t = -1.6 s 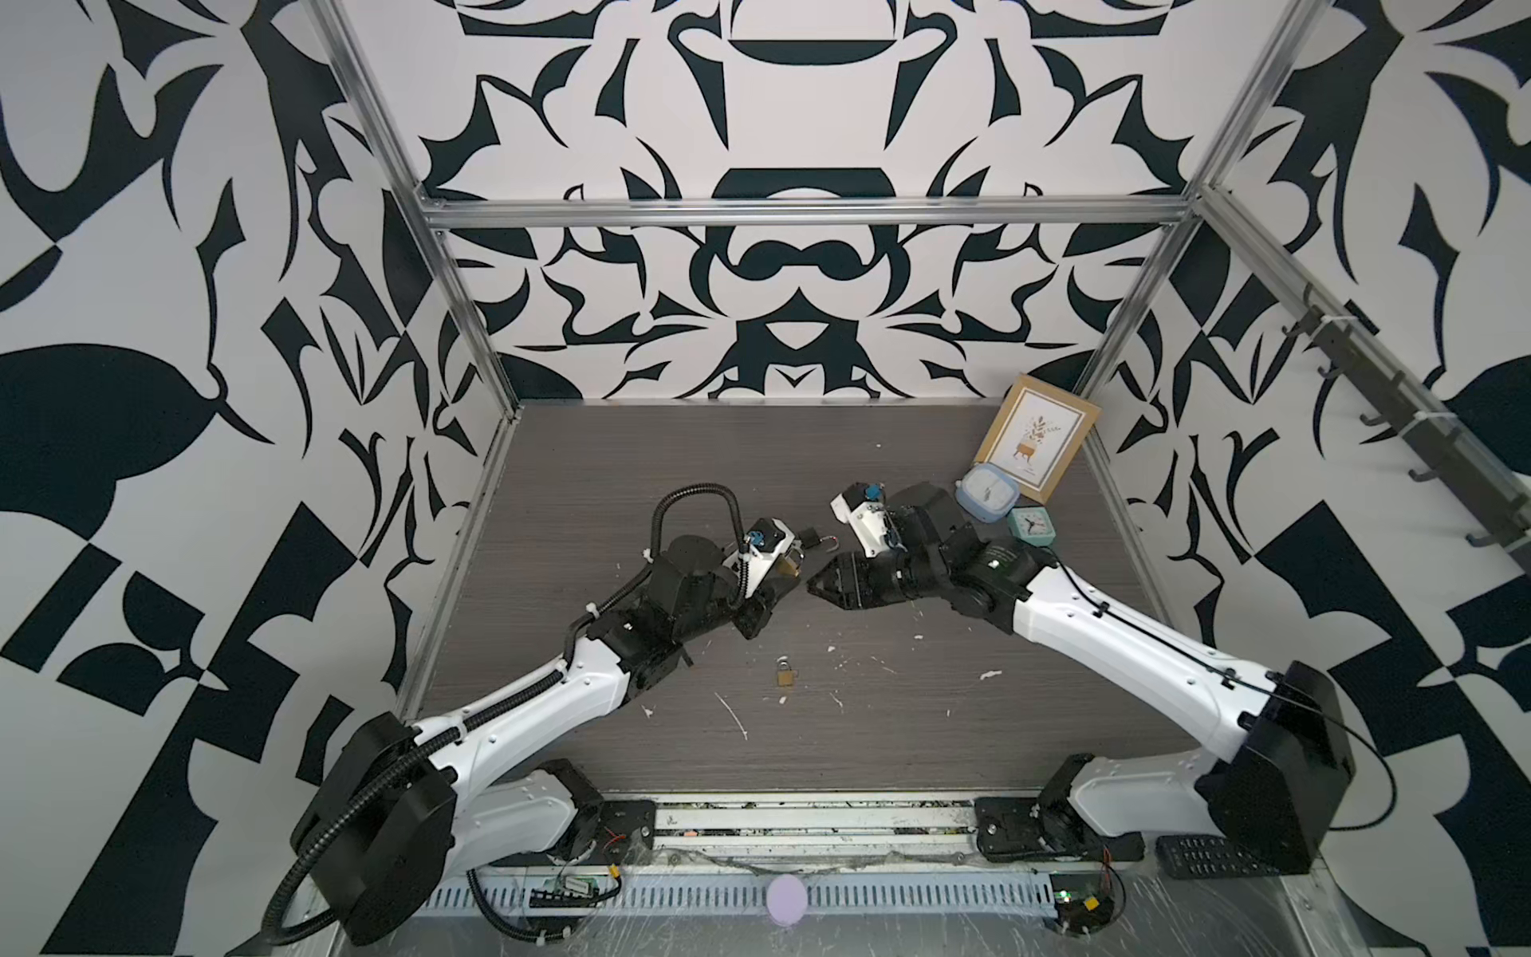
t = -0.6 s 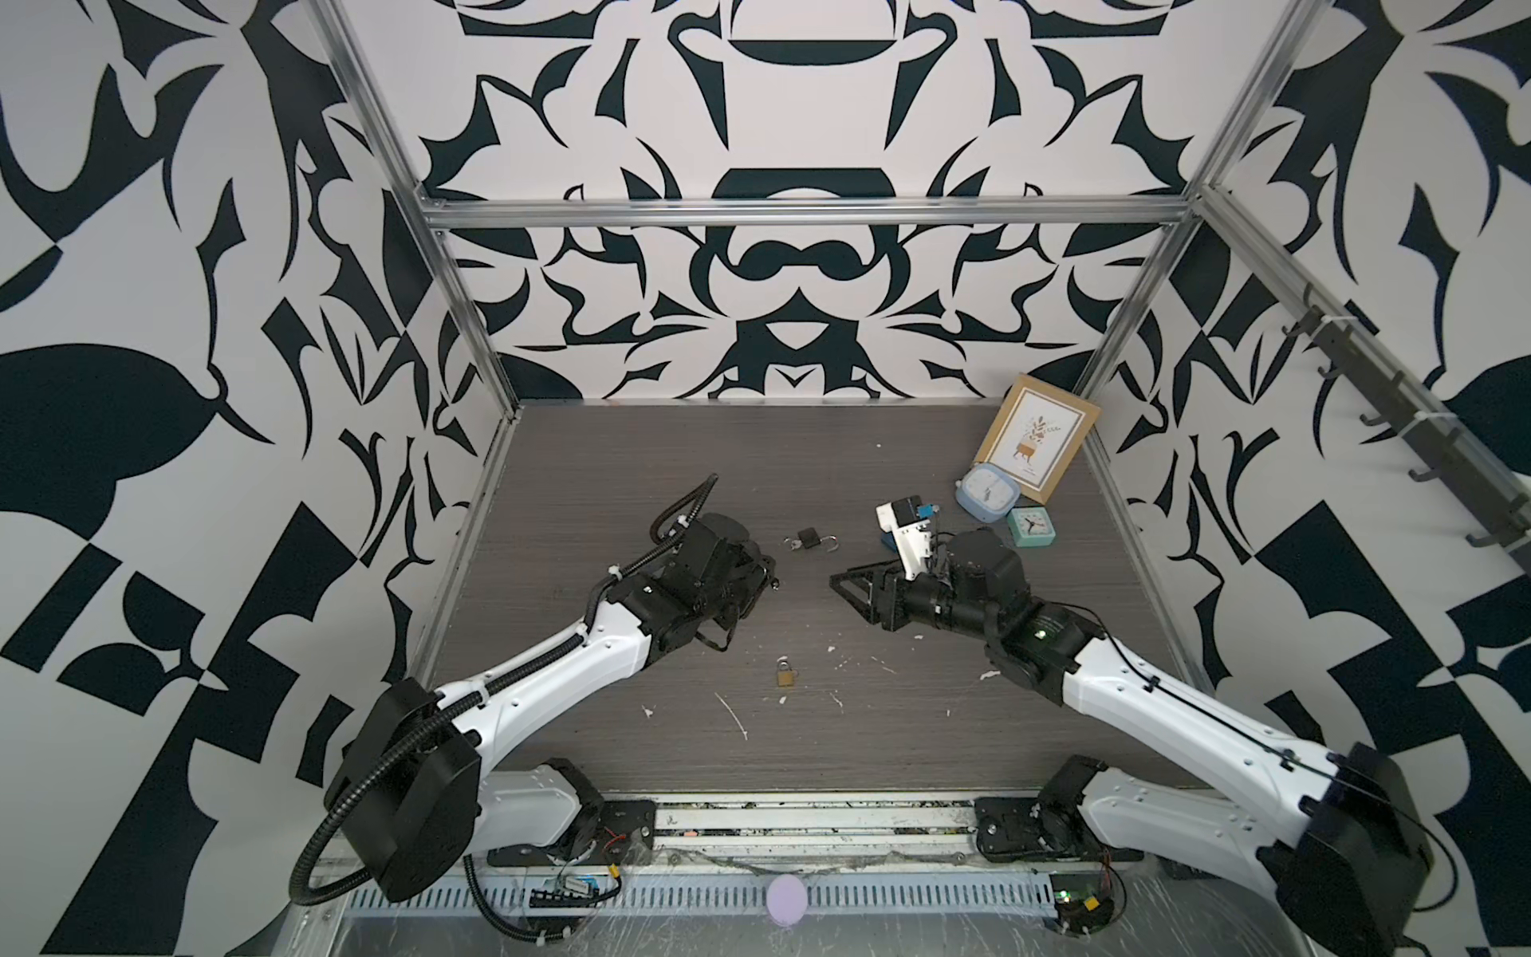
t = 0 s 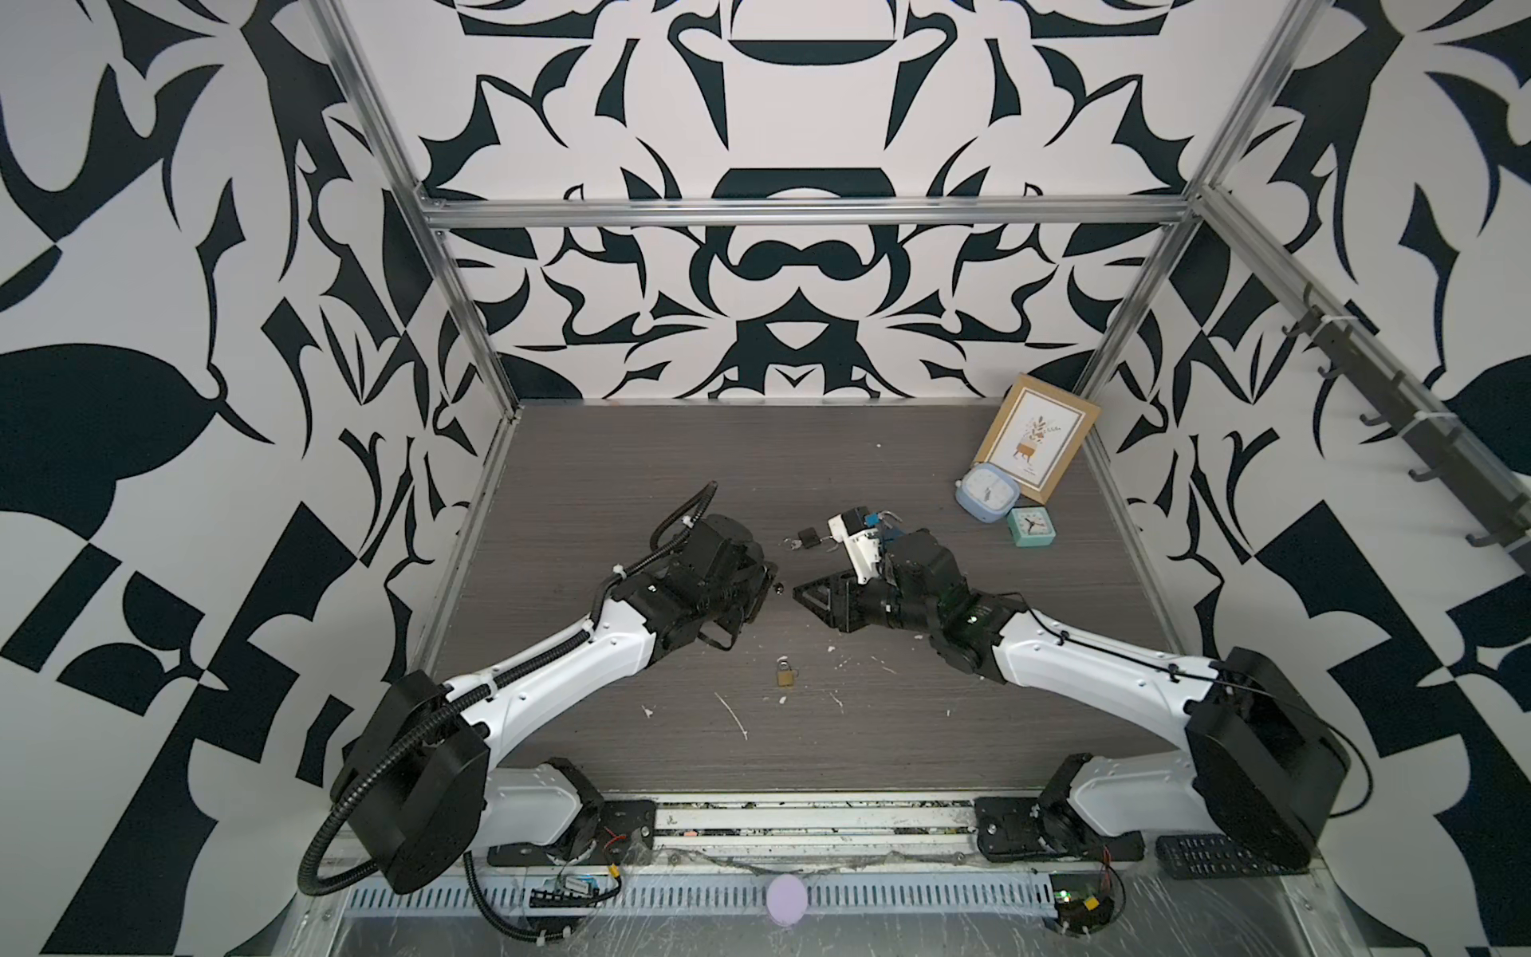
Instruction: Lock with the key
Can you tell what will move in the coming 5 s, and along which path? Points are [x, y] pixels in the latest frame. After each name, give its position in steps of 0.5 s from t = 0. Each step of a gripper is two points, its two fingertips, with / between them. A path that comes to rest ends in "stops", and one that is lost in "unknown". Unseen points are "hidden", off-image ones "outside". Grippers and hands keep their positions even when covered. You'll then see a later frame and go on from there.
robot's right gripper: [795, 592]/[807, 588] [780, 586]/[788, 583] [777, 587]/[783, 586] [774, 584]/[782, 582] [777, 583]/[782, 582] [776, 584]/[780, 583] [777, 579]/[787, 576] [774, 587]/[782, 585] stops

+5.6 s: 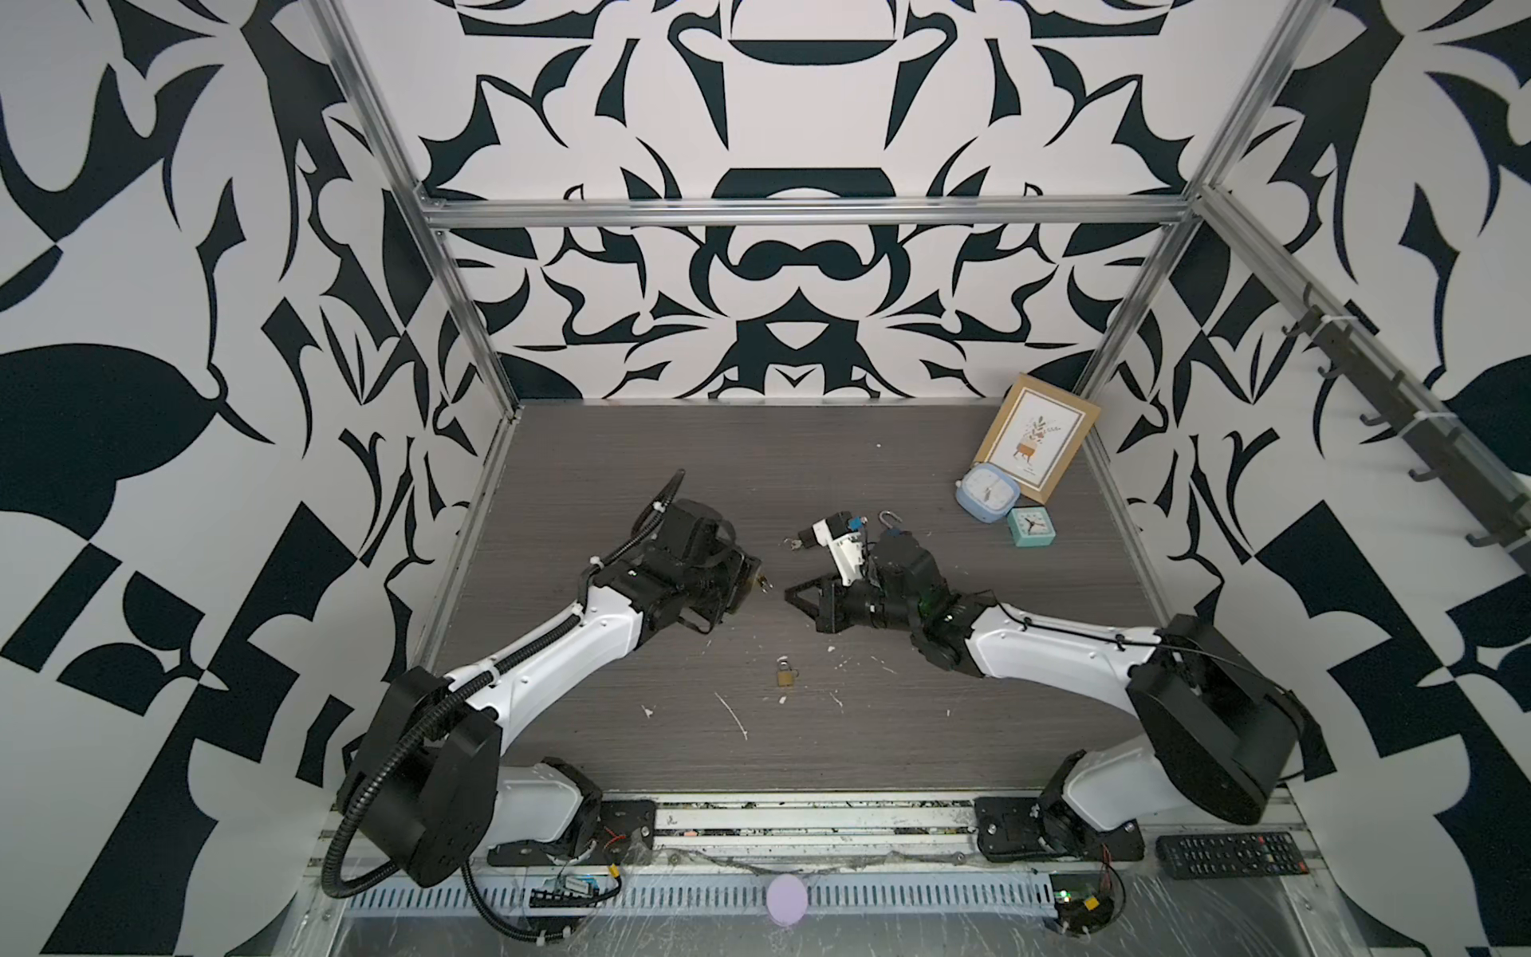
brass padlock: [754, 574] [744, 538] [770, 550] [765, 552] [760, 553] [757, 553] [756, 553] [756, 553] [756, 555] [756, 557] [731, 538]
robot's left gripper: [750, 584]/[758, 566] [743, 548]/[752, 531] [765, 552]/[778, 537] [760, 559]/[774, 545] [757, 561]/[771, 547] [755, 561]/[769, 547] [756, 562]/[769, 548] [755, 563]/[769, 549] [750, 563]/[765, 550] [749, 561]/[763, 546] [693, 537]/[706, 521]
robot's right gripper: [786, 591]/[786, 591] [805, 609]/[812, 608] [786, 572]/[795, 569] [775, 563]/[785, 560] [768, 560]/[773, 559] [765, 559]/[768, 558] [763, 564]/[771, 562] [761, 564]/[765, 563] [761, 566]/[765, 565] [760, 567]/[764, 566] [778, 596]/[778, 596]

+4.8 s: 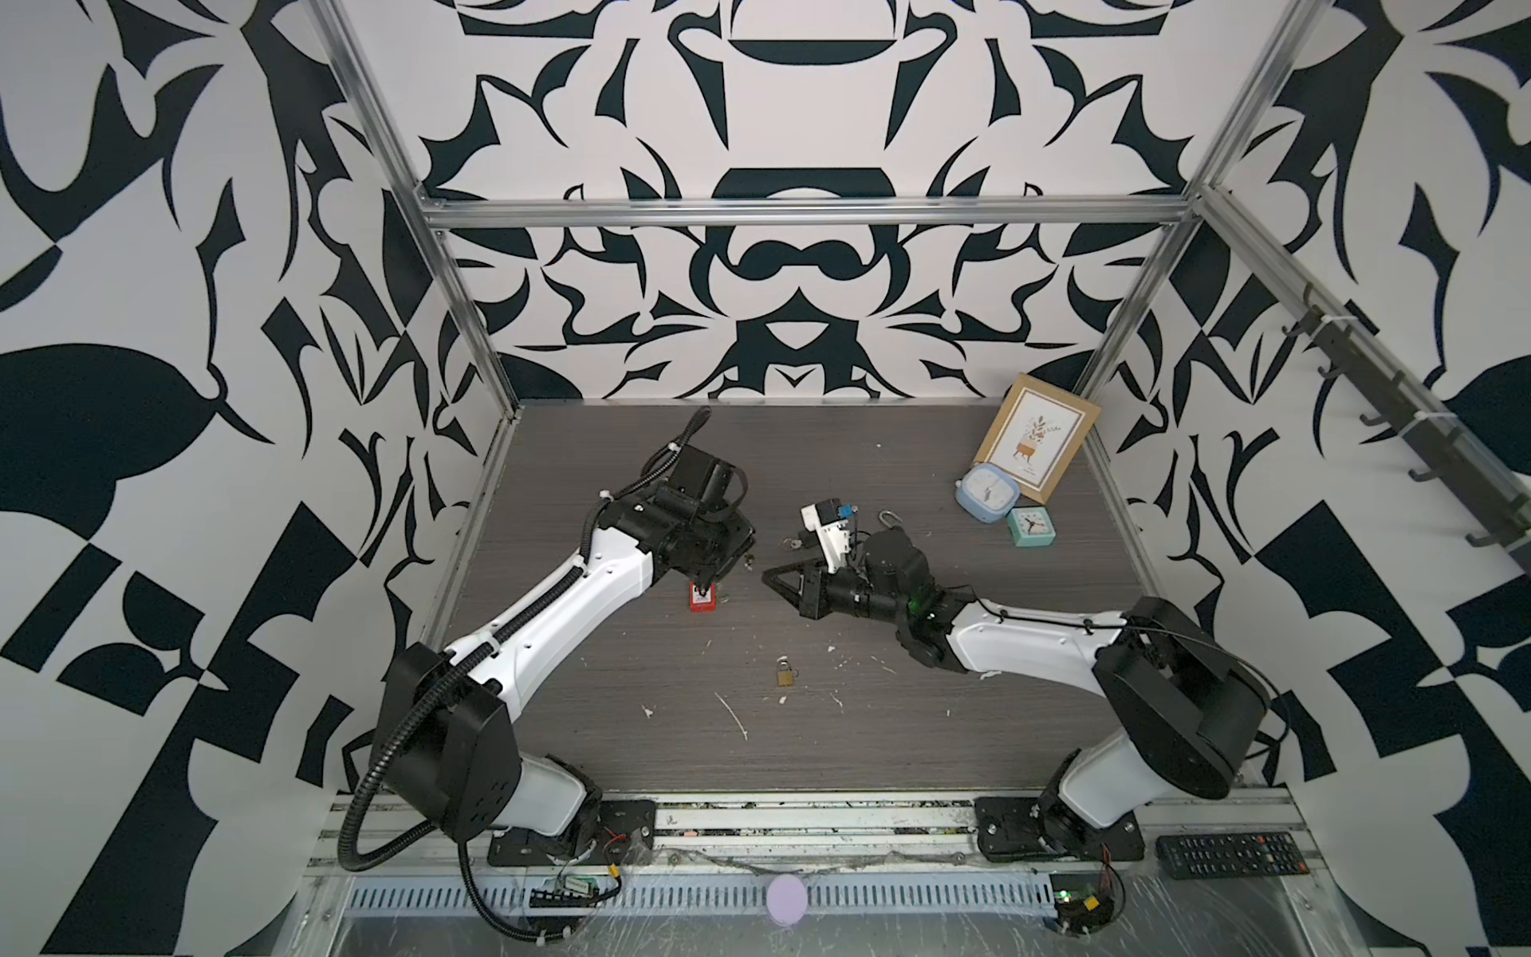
brass padlock: [744, 550] [711, 519] [746, 538] [743, 545] [740, 548] [739, 548] [739, 548] [740, 548] [742, 548] hidden hidden
robot's left gripper: [735, 556]/[749, 541] [696, 528]/[710, 513] [730, 539]/[747, 525] [725, 552]/[742, 538] [725, 551]/[742, 537] [726, 550]/[743, 536] [725, 553]/[742, 539] [726, 553]/[743, 539] [728, 559]/[744, 544] [658, 523]/[671, 505] [762, 592]/[781, 585]
robot's right gripper: [764, 573]/[767, 572] [778, 588]/[785, 586] [767, 554]/[779, 550] [755, 554]/[765, 551] [743, 553]/[750, 551] [735, 556]/[740, 555] [741, 557]/[743, 557] [743, 557]/[743, 557] [752, 567]/[752, 567] [785, 621]/[786, 621] [864, 593]/[864, 593]

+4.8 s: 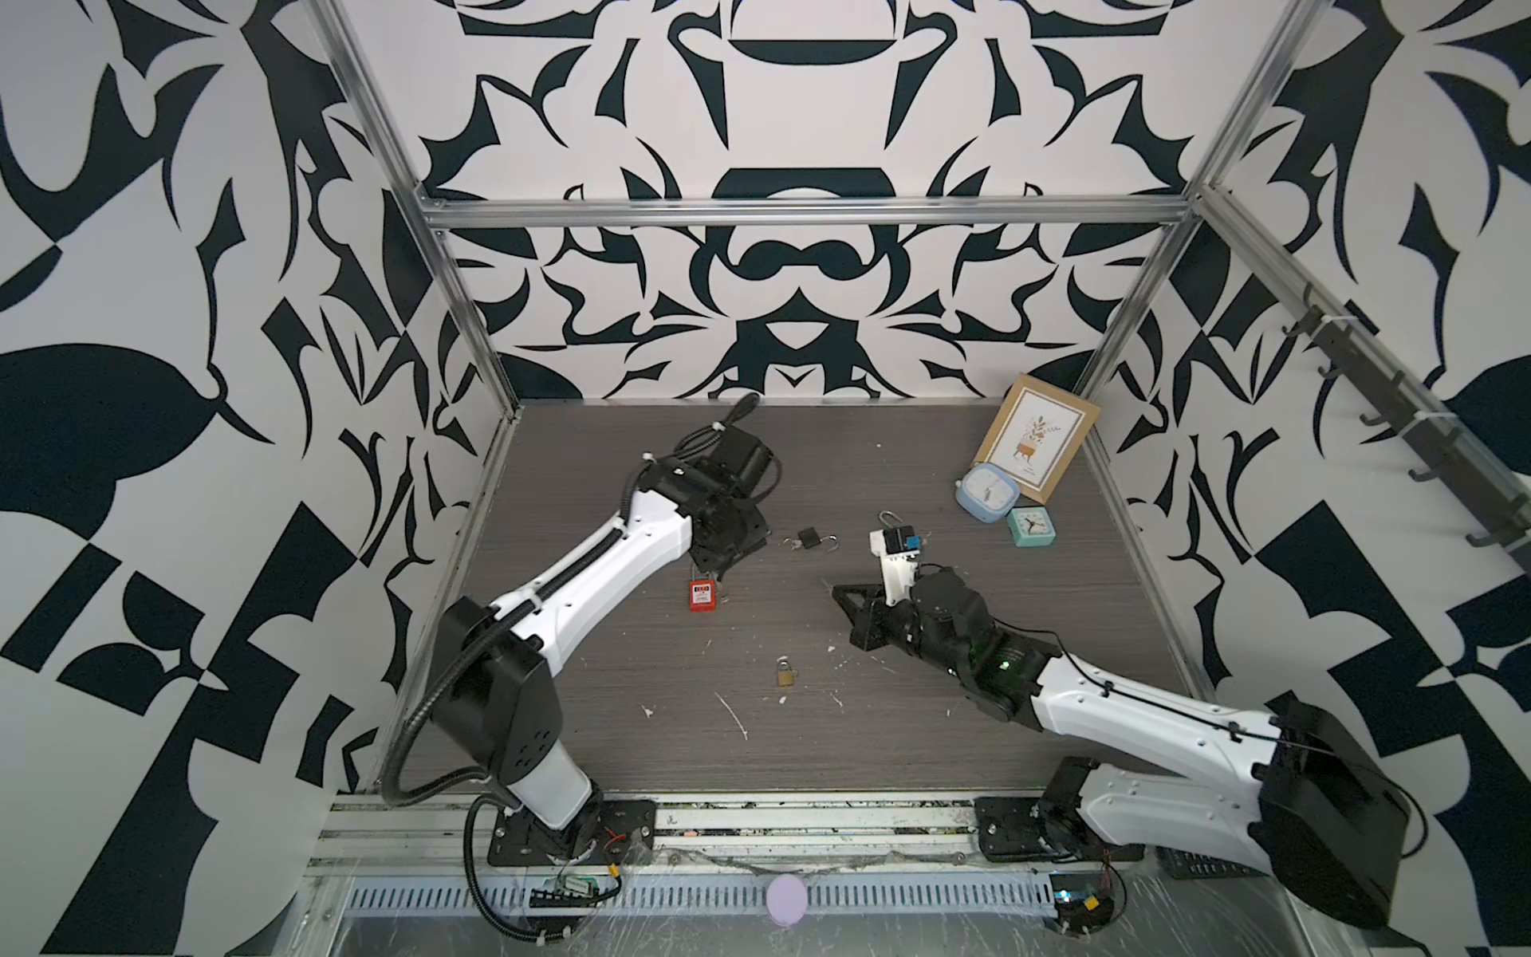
robot's left gripper: [727, 550]/[744, 539] [771, 613]/[790, 609] [777, 616]/[795, 613] [768, 606]/[786, 604] [767, 592]/[796, 589] [666, 505]/[717, 484] [623, 539]/[673, 504] [632, 540]/[681, 504] [632, 539]/[681, 503] [671, 496]/[729, 479] [758, 505]/[808, 533]
robot's right gripper: [834, 590]/[834, 590] [871, 607]/[872, 607] [870, 614]/[870, 614] [866, 614]/[867, 614] [861, 607]/[861, 607] [832, 602]/[833, 602] [806, 596]/[807, 596] [799, 598]/[800, 598] [793, 598]/[803, 599] [842, 524]/[875, 523] [878, 592]/[930, 595]

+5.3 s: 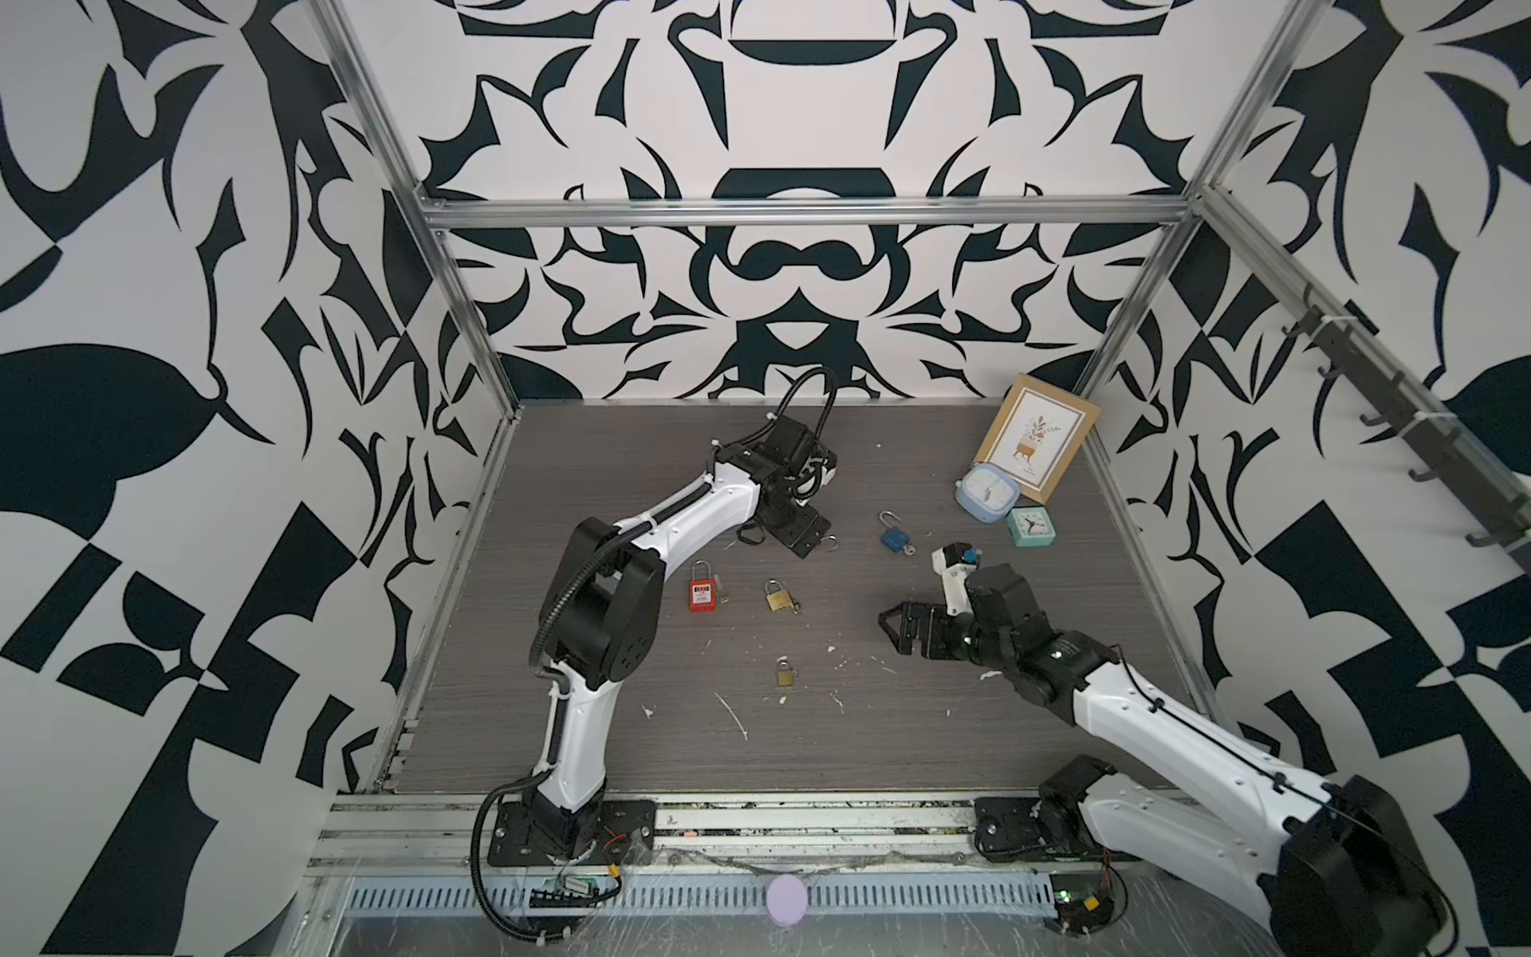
black padlock: hidden hidden [809, 538] [816, 550] [823, 562] [830, 573] stops
robot's left gripper: [774, 510]/[813, 542] [792, 520]/[816, 545] [800, 526]/[816, 544] [805, 529]/[816, 540] [822, 523]/[832, 537] [830, 559]/[833, 579] [839, 557]/[840, 577] [836, 568]/[837, 587] stops
robot's right gripper: [881, 616]/[931, 620] [875, 626]/[923, 626] [869, 621]/[917, 620] [871, 615]/[920, 615] [894, 552]/[945, 556] [868, 589]/[900, 579] [862, 603]/[888, 595] [857, 579]/[885, 573] [872, 563]/[904, 562] [866, 563]/[887, 573] [853, 566]/[867, 576]

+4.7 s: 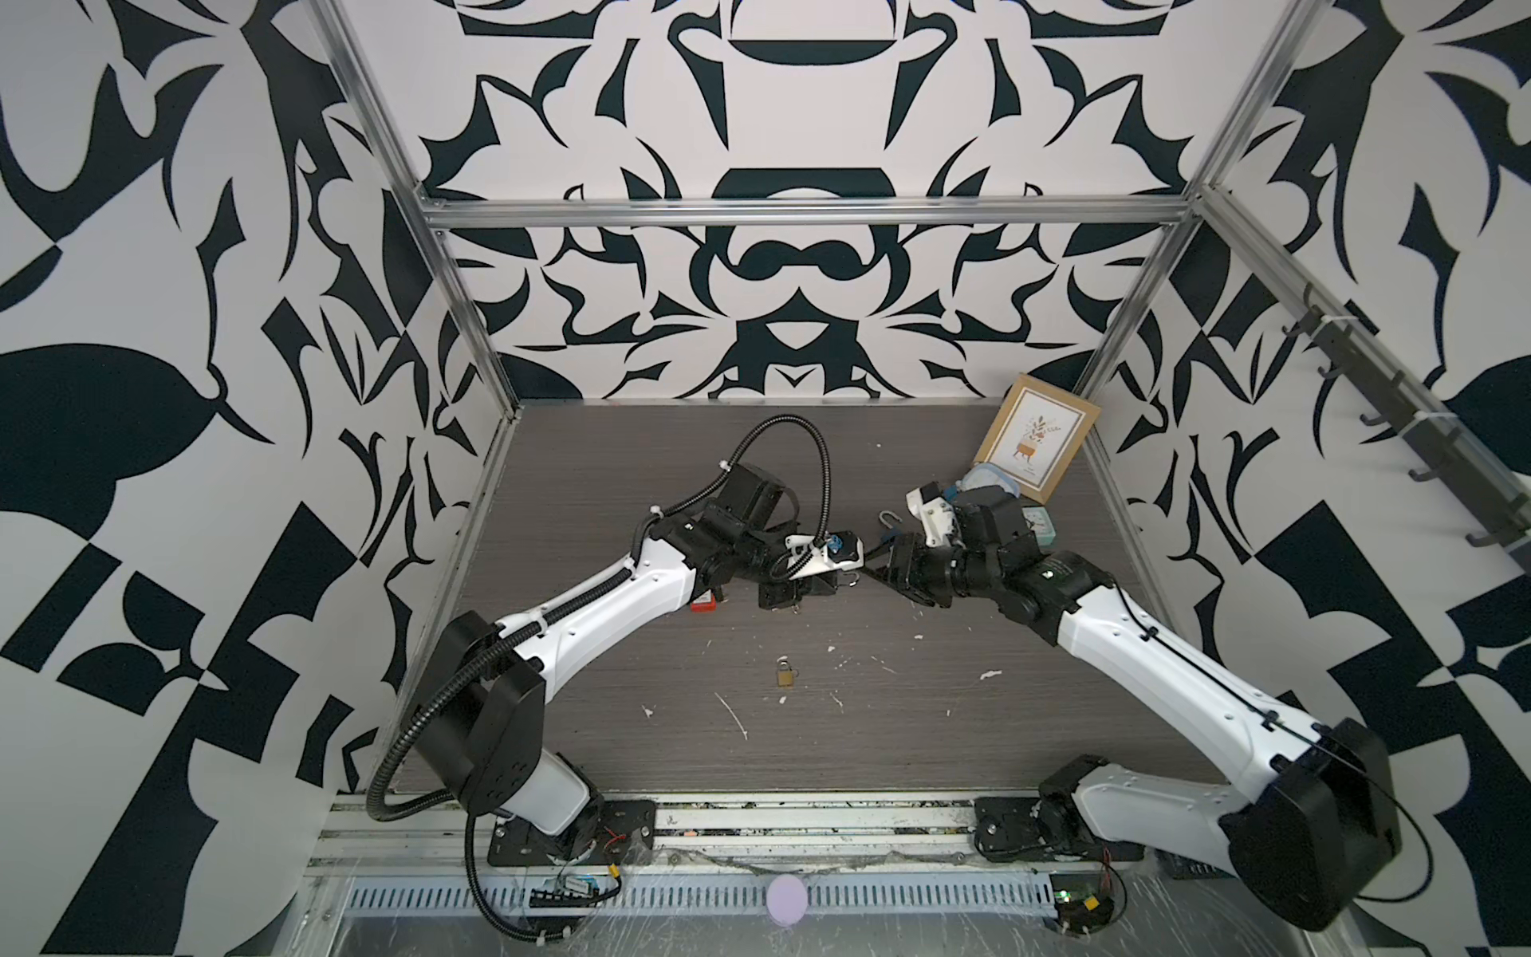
black padlock: [835, 572] [835, 574] [835, 575] [835, 577] [831, 577] [829, 574] [827, 571] [831, 569] [834, 558] [821, 535] [813, 525]
robot's left gripper: [831, 570]/[832, 590] [832, 571]/[832, 591] [831, 573]/[832, 592] [830, 575]/[831, 594] [829, 579]/[830, 598] [826, 575]/[828, 594] [824, 571]/[829, 589] [826, 568]/[831, 585] [827, 570]/[835, 586] [810, 519]/[825, 517] [812, 524]/[818, 510]
robot's right gripper: [857, 563]/[875, 574] [850, 567]/[861, 574] [848, 570]/[850, 571] [845, 570]/[846, 571] [839, 575]/[840, 575] [834, 571]/[835, 572] [828, 566]/[829, 567] [831, 561]/[832, 562] [858, 523]/[873, 527] [897, 550]/[913, 548] [871, 547]/[886, 547]

